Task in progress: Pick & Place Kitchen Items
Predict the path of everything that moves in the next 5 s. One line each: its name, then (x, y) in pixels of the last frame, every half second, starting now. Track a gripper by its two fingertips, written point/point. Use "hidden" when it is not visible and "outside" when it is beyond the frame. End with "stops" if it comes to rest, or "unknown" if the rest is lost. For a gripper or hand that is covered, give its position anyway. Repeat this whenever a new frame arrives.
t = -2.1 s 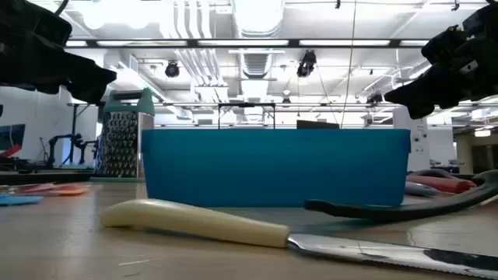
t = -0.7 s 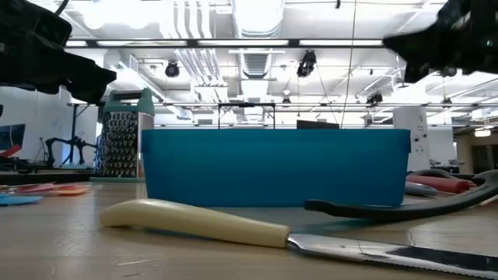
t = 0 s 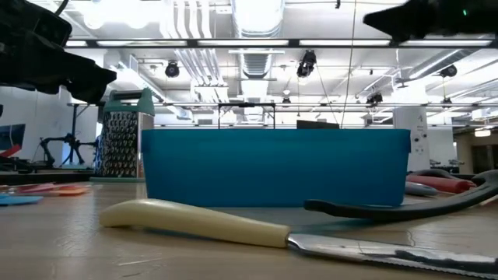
grey knife: hidden hidden hidden hidden hidden hidden hidden (389, 142) (355, 104) (313, 87) (288, 101)
robot's right gripper: (362, 21)/(361, 22) (382, 86)/(375, 86) (391, 121)/(377, 119) (398, 151)/(379, 145) (393, 170)/(375, 162) (393, 182)/(378, 173) (381, 182)/(374, 177) (372, 158)/(370, 157) (328, 98)/(328, 98) (288, 78)/(288, 78) (258, 123)/(257, 122)

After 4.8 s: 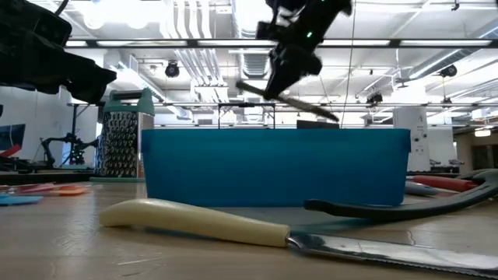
robot's right gripper: (266, 102)/(265, 101) (249, 144)/(248, 143) (239, 146)/(239, 145) (242, 171)/(241, 170) (242, 174)/(240, 172) (242, 161)/(239, 157) (253, 119)/(250, 118) (287, 58)/(283, 63) outside/(344, 7) (394, 32)/(394, 33) (403, 84)/(410, 86)

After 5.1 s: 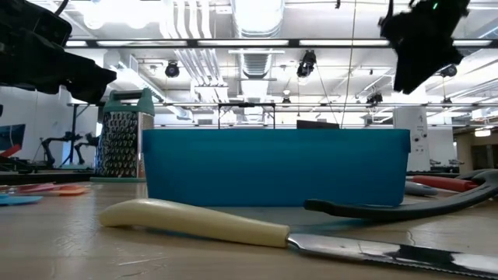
red serving spoon: (419, 180) (419, 180) (419, 180) (418, 176) (417, 152) (370, 85) (334, 77) (304, 88) (274, 98) (264, 102) (259, 118)
robot's right gripper: (395, 95)/(404, 97) (397, 140)/(413, 141) (400, 177)/(414, 175) (402, 189)/(409, 188) (390, 156)/(393, 156) (346, 82)/(347, 84) (315, 27)/(314, 30) (305, 77)/(304, 76) (306, 109)/(303, 106) (307, 118)/(304, 115) (304, 120)/(301, 117)

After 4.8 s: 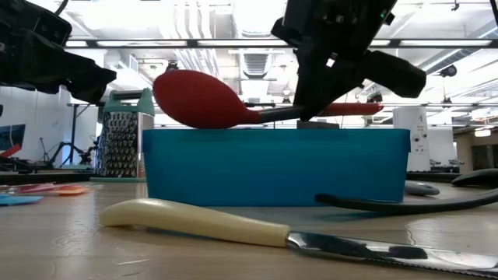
red serving spoon: (257, 105) (263, 137) (268, 162) stops
robot's left gripper: (115, 85)/(94, 76) (115, 85)/(94, 75) (115, 85)/(94, 75) (115, 85)/(94, 75) (115, 85)/(94, 75) (115, 85)/(94, 75) (115, 85)/(94, 75) (114, 87)/(93, 79) (115, 85)/(94, 76) (127, 54)/(112, 38) (112, 42)/(87, 23)
robot's right gripper: (302, 117)/(298, 114) (314, 145)/(310, 142) (320, 160)/(309, 152) (329, 139)/(313, 129) (347, 77)/(339, 75) (377, 31)/(375, 34) outside outside outside stops

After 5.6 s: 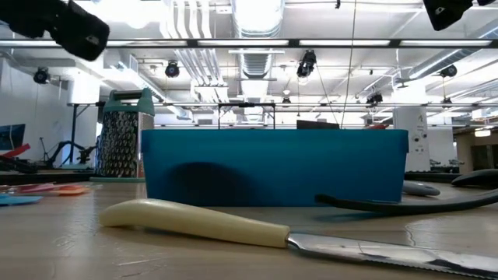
thin metal utensil: (23, 189) (23, 189) (23, 189) (23, 189) (23, 189) (23, 189) (27, 187) (32, 189) (73, 151) (123, 102) (175, 111)
blue plastic utensil: (19, 200) (19, 200) (19, 200) (19, 200) (19, 200) (19, 200) (21, 200) (33, 199) (37, 198) stops
robot's left gripper: (96, 39)/(67, 23) (60, 55)/(20, 47) (32, 109)/outside (13, 142)/outside (10, 155)/outside (12, 171)/outside (28, 176)/outside (29, 184)/(5, 186) (24, 180)/(12, 181) (123, 99)/(118, 100) (239, 63)/(237, 64)

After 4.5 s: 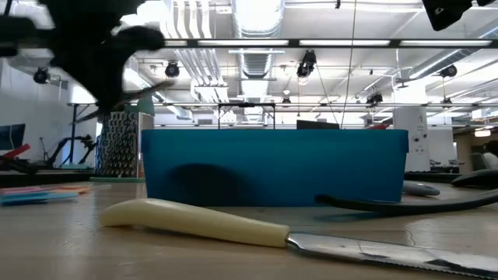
thin metal utensil: (123, 102) (175, 111) (228, 120) (271, 130) hidden hidden hidden hidden hidden hidden hidden
robot's left gripper: (123, 99)/(118, 100) (239, 63)/(237, 64) (259, 100)/(259, 100) (266, 132)/(267, 132) (262, 158)/(263, 158) (260, 171)/(261, 171) (267, 162)/(268, 162) (241, 115)/(243, 113) (205, 41)/(203, 35) outside (1, 40)/outside

